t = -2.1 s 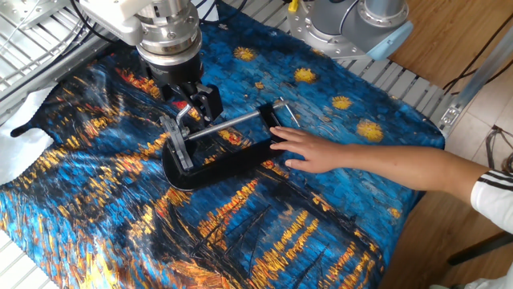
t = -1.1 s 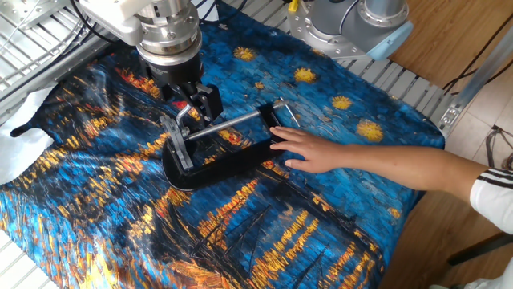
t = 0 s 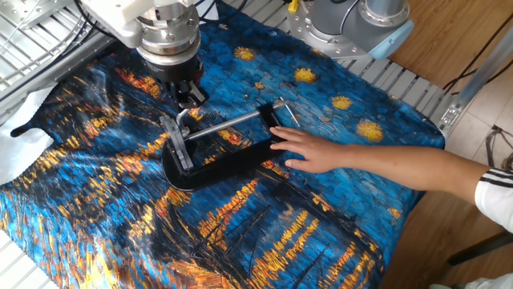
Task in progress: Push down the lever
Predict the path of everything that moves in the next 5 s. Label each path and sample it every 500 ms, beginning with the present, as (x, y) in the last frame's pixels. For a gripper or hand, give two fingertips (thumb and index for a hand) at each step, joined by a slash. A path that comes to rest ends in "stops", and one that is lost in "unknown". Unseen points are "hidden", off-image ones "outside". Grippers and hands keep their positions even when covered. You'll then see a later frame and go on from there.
human hand on the right: (285, 163)/(270, 146) (285, 163)/(270, 146) (285, 163)/(270, 146) (285, 163)/(270, 146) (285, 163)/(270, 146) (285, 163)/(270, 146) (285, 163)/(270, 146) (285, 163)/(270, 146) (283, 162)/(268, 145) (272, 158)/(257, 139) (263, 164)/(250, 145)
gripper: (182, 105)/(182, 104) (183, 105)/(182, 105) (184, 106)/(183, 106) (183, 105)/(183, 105) (180, 104)/(179, 103) (174, 102)/(174, 102) (167, 103)/(167, 103) (165, 106)/(164, 106) (160, 98)/(160, 98) (167, 99)/(166, 98) (173, 107)/(173, 107)

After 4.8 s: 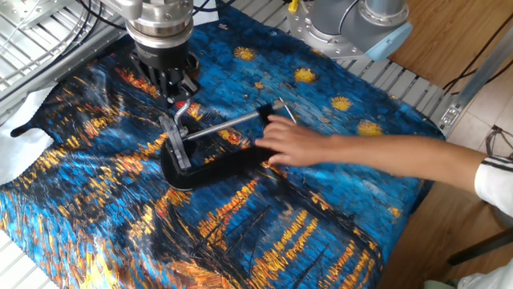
red-handled toggle lever: (180, 111) (168, 112) stops
black C-clamp: (225, 150) (215, 155) (212, 159) stops
human hand on the right: (269, 161)/(255, 142) (255, 169)/(243, 149) (254, 175)/(242, 156) (255, 178)/(242, 159) stops
gripper: (170, 104)/(170, 103) (174, 105)/(174, 105) (174, 102)/(174, 102) (174, 102)/(174, 102) (170, 108)/(170, 108) (177, 103)/(177, 103) (184, 90)/(183, 90) (186, 86)/(186, 86) (178, 93)/(178, 93) (179, 71)/(179, 71) (175, 61)/(175, 61)

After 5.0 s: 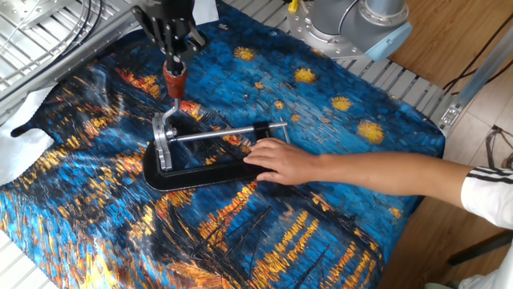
gripper: (176, 62)/(176, 62) (164, 60)/(164, 59) (157, 49)/(157, 49) (153, 48)/(152, 48) (157, 57)/(156, 57) (161, 66)/(161, 66) (165, 71)/(165, 71) (163, 77)/(163, 77) (161, 87)/(161, 87) (158, 74)/(158, 74) (170, 65)/(169, 65)

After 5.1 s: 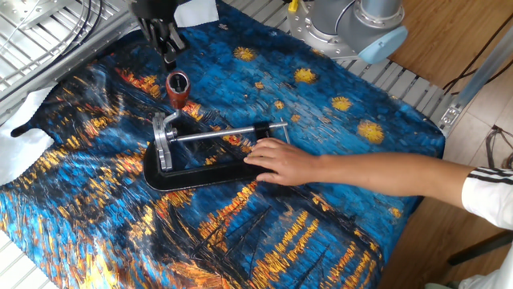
red-handled toggle lever: (171, 119) (171, 119) (171, 122) (171, 127) (172, 132) (172, 130) (172, 130) (174, 131) (175, 130) (175, 130) (176, 136)
black smartphone: hidden hidden hidden hidden (377, 287) (361, 281) (330, 266) (308, 265) stops
human hand on the right: (256, 178)/(244, 160) (267, 194)/(254, 179) (305, 238)/(296, 238) (310, 244)/(302, 245) (306, 246)/(299, 246) (305, 248)/(297, 249) (316, 245)/(297, 250) (310, 250)/(296, 246) stops
human hand on the left: outside outside outside outside outside (374, 287)/(371, 265) (344, 271)/(337, 248) (319, 268)/(327, 254) stops
gripper: (171, 65)/(171, 65) (172, 72)/(172, 71) (172, 83)/(172, 82) (169, 96)/(169, 96) (167, 108)/(166, 108) (166, 119)/(166, 119) (155, 106)/(155, 105) (171, 94)/(171, 94) (177, 86)/(177, 86) (184, 86)/(184, 86) (188, 95)/(188, 95)

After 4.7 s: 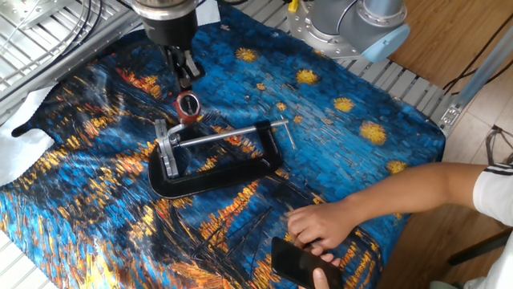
red-handled toggle lever: (175, 131) (176, 139) (178, 148) (180, 156) (182, 160) (184, 163) stops
human hand on the left: (318, 269)/(328, 255) (318, 269)/(328, 255) (318, 269)/(328, 255) (319, 269)/(328, 255) (319, 269)/(329, 255) (320, 269)/(330, 255) (321, 269)/(330, 255) (321, 269)/(330, 255) (321, 269)/(330, 255) (321, 273)/(319, 257) (314, 277)/(309, 252)
gripper: (186, 88)/(186, 88) (188, 101)/(188, 100) (190, 116)/(190, 115) (190, 128)/(190, 128) (189, 139)/(189, 139) (192, 147)/(191, 147) (195, 151)/(194, 151) (196, 153)/(195, 153) (195, 149)/(195, 149) (205, 146)/(205, 146) (203, 146)/(203, 146)

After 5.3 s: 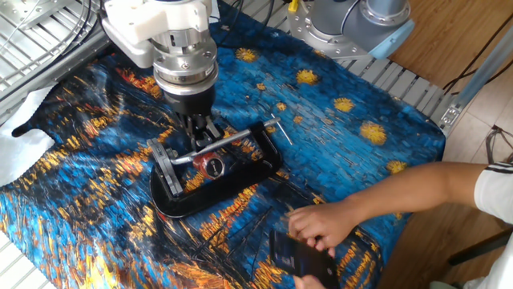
red-handled toggle lever: (185, 166) (186, 167) (188, 170) (189, 174) (190, 177) (190, 177) (190, 177) (190, 177) (191, 180) stops
black smartphone: (304, 260) (304, 250) (308, 243) (309, 243) (311, 245) stops
human hand on the right: (317, 247)/(298, 238) (299, 222)/(310, 248) (302, 216)/(299, 211) (297, 201)/(285, 210) (279, 195)/(261, 176) stops
human hand on the left: (303, 277)/(310, 241) (293, 269)/(314, 243) (294, 260)/(323, 248) (294, 262)/(327, 250) stops
gripper: (201, 146)/(200, 146) (198, 149)/(198, 149) (198, 160)/(198, 160) (196, 172)/(196, 171) (198, 187)/(198, 186) (195, 188)/(195, 188) (193, 180)/(193, 179) (201, 175)/(201, 175) (204, 179)/(204, 179) (204, 190)/(203, 189) (202, 195)/(202, 195)

